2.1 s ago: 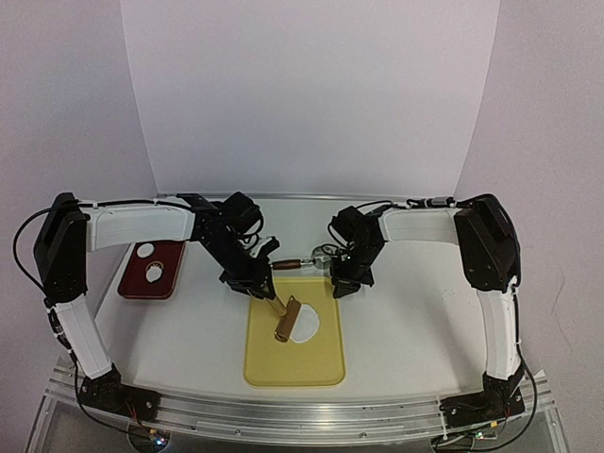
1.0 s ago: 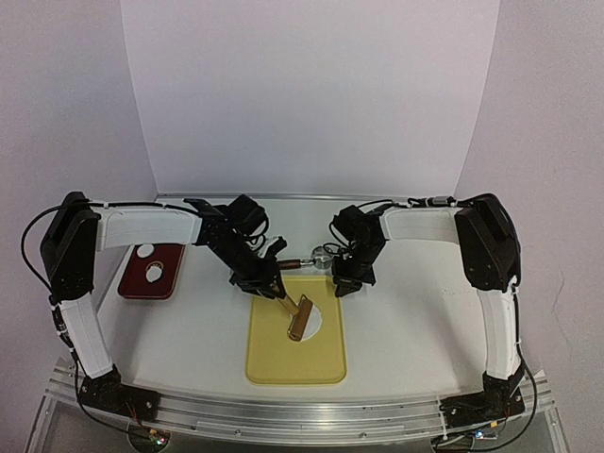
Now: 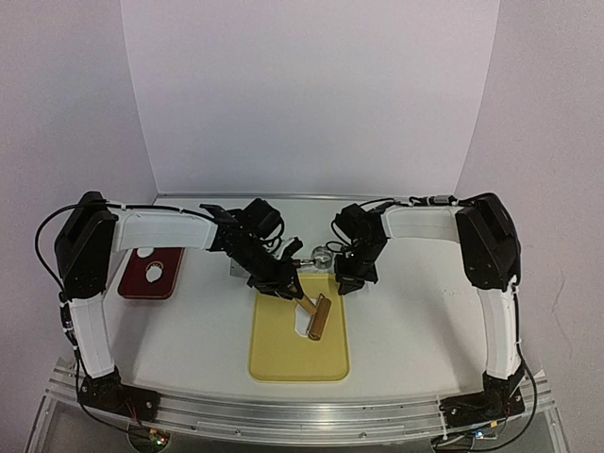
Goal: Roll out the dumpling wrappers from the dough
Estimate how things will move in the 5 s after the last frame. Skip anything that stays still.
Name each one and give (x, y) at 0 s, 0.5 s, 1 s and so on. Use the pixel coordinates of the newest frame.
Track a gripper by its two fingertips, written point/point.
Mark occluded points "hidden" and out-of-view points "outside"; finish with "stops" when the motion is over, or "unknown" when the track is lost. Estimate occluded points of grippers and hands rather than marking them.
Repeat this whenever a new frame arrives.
wooden double-ended roller: (311, 309) (311, 309) (303, 308) (297, 306) (305, 305) (295, 303) (299, 302) (310, 302) (296, 300) stops
left gripper: (293, 299)/(304, 296) (293, 300)/(304, 297) (284, 300)/(295, 296) (278, 298)/(288, 294) (285, 298)/(296, 294) (275, 297)/(285, 292) (278, 295)/(289, 291) (290, 295)/(301, 291) (274, 293)/(286, 289) (275, 292)/(285, 288) (280, 292)/(291, 288)

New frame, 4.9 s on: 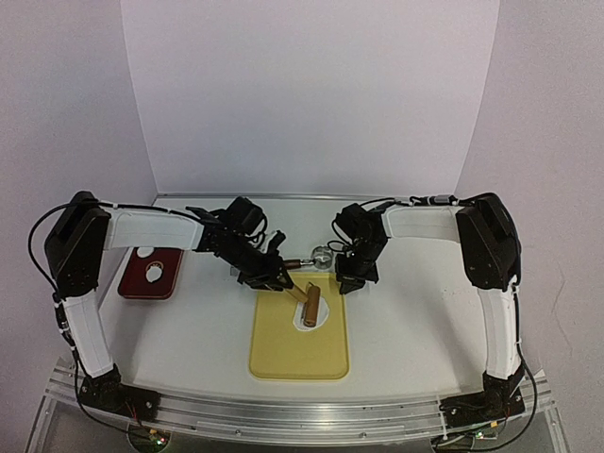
wooden double-ended roller: (302, 298) (295, 300) (300, 300) (294, 304) (285, 309) (278, 311) (274, 310) (267, 309) (251, 297) (243, 273) (221, 296)
left gripper: (282, 291)/(293, 287) (275, 294)/(285, 290) (280, 295)/(290, 290) (273, 300)/(283, 294) (265, 305)/(274, 300) (258, 307)/(268, 302) (253, 306)/(262, 301) (246, 304)/(256, 299) (234, 289)/(244, 285) (224, 265)/(235, 260) (201, 293)/(211, 286)
right gripper: (339, 291)/(343, 294) (339, 291)/(343, 294) (339, 291)/(343, 294) (338, 291)/(342, 295) (337, 292)/(341, 296) (337, 293)/(341, 296) (337, 293)/(341, 296) (337, 293)/(341, 296) (338, 293)/(342, 296) (335, 287)/(353, 290) (327, 270)/(357, 276)

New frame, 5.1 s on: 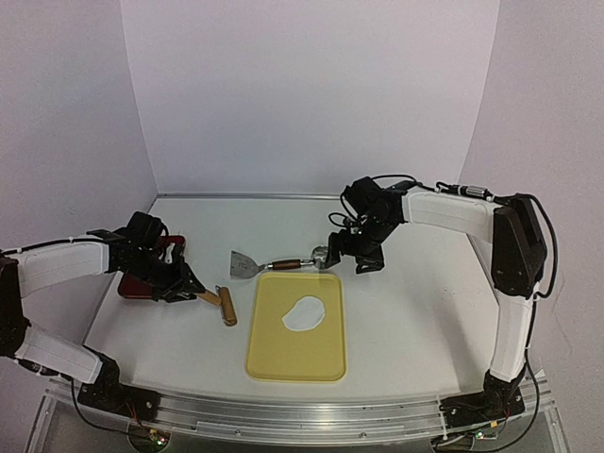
metal ring cutter: (322, 258) (322, 258) (322, 258) (322, 258) (322, 257) (326, 254) (330, 265) (317, 302) (303, 307) stops
left gripper: (196, 298)/(206, 291) (176, 320)/(197, 306) (150, 293)/(183, 272) (159, 265)/(189, 244) (164, 269)/(195, 249) (174, 268)/(204, 249) (208, 270)/(233, 253) (249, 282)/(272, 270) (264, 296)/(285, 285) stops
right gripper: (326, 267)/(358, 273) (331, 256)/(363, 259) (335, 239)/(360, 240) (332, 247)/(348, 248) (327, 251)/(337, 254) (332, 251)/(336, 254) (336, 262)/(340, 266) (323, 297)/(327, 301) (306, 301)/(311, 305) stops

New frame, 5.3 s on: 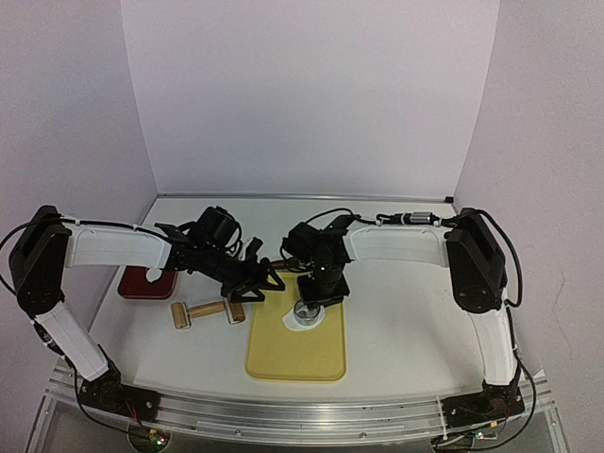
left gripper: (265, 299)/(285, 288) (275, 307)/(289, 301) (288, 311)/(299, 305) (292, 314)/(299, 309) (293, 314)/(298, 310) (294, 314)/(299, 309) (294, 313)/(299, 309) (294, 313)/(299, 309) (296, 308)/(303, 304) (297, 301)/(306, 298) (284, 301)/(298, 295)
right gripper: (307, 306)/(311, 309) (311, 302)/(316, 304) (314, 299)/(318, 302) (313, 303)/(317, 307) (312, 305)/(317, 309) (314, 306)/(318, 310) (314, 307)/(318, 310) (314, 307)/(318, 310) (313, 302)/(323, 304) (313, 296)/(330, 297) (315, 298)/(331, 298)

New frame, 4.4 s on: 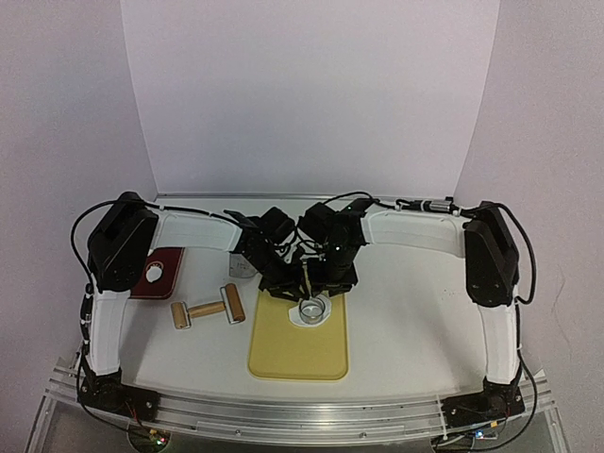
white dough trimming: (311, 311) (311, 311) (311, 311) (311, 311) (311, 311) (311, 311) (311, 311) (310, 310) (292, 299) (290, 286) (293, 274)
left gripper: (299, 301)/(308, 298) (286, 301)/(299, 295) (277, 304)/(293, 296) (281, 314)/(294, 307) (287, 318)/(297, 311) (290, 319)/(300, 312) (293, 317)/(299, 312) (293, 314)/(297, 311) (276, 302)/(281, 299) (280, 285)/(285, 282) (287, 272)/(292, 268)
right gripper: (312, 295)/(329, 296) (314, 298)/(330, 298) (317, 302)/(330, 302) (318, 304)/(324, 306) (317, 304)/(321, 307) (315, 303)/(319, 306) (312, 302)/(316, 305) (310, 302)/(313, 305) stops

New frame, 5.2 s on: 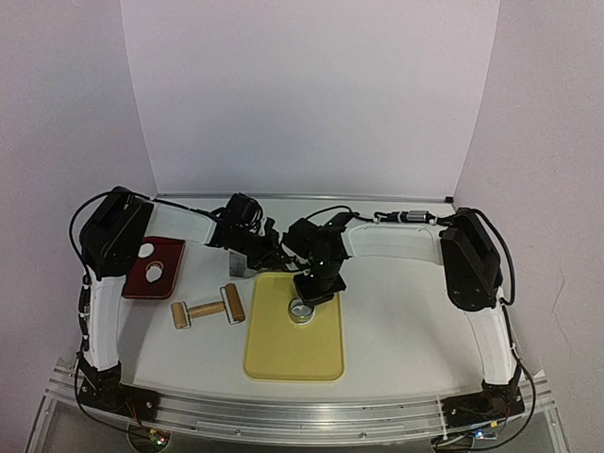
flat white dough: (301, 314) (298, 315) (295, 316) (294, 319) (295, 321) (301, 320) (307, 317) (310, 316) (302, 319) (290, 324) (284, 332)
white dough trimming: (294, 271) (294, 268) (294, 267) (294, 267) (294, 267) (293, 274) (292, 282) (291, 288) (291, 288) (291, 288) hidden
metal ring cutter: (301, 310) (298, 312) (295, 314) (294, 317) (295, 319) (301, 317) (307, 314) (310, 313) (302, 316) (290, 320) (284, 328)
left gripper: (288, 269)/(293, 265) (287, 262)/(293, 258) (288, 256)/(294, 252) (290, 253)/(295, 249) (289, 252)/(295, 248) (274, 260)/(285, 255) (257, 269)/(275, 264) (243, 281)/(266, 275) (251, 288)/(272, 276) (258, 320)/(282, 311) (258, 337)/(284, 332)
right gripper: (305, 303)/(309, 307) (303, 304)/(306, 308) (301, 306)/(304, 310) (298, 308)/(302, 312) (301, 311)/(305, 315) (306, 310)/(310, 313) (310, 307)/(315, 311) (313, 306)/(318, 310) (309, 308)/(313, 312) (297, 313)/(301, 317) (291, 320)/(295, 323)

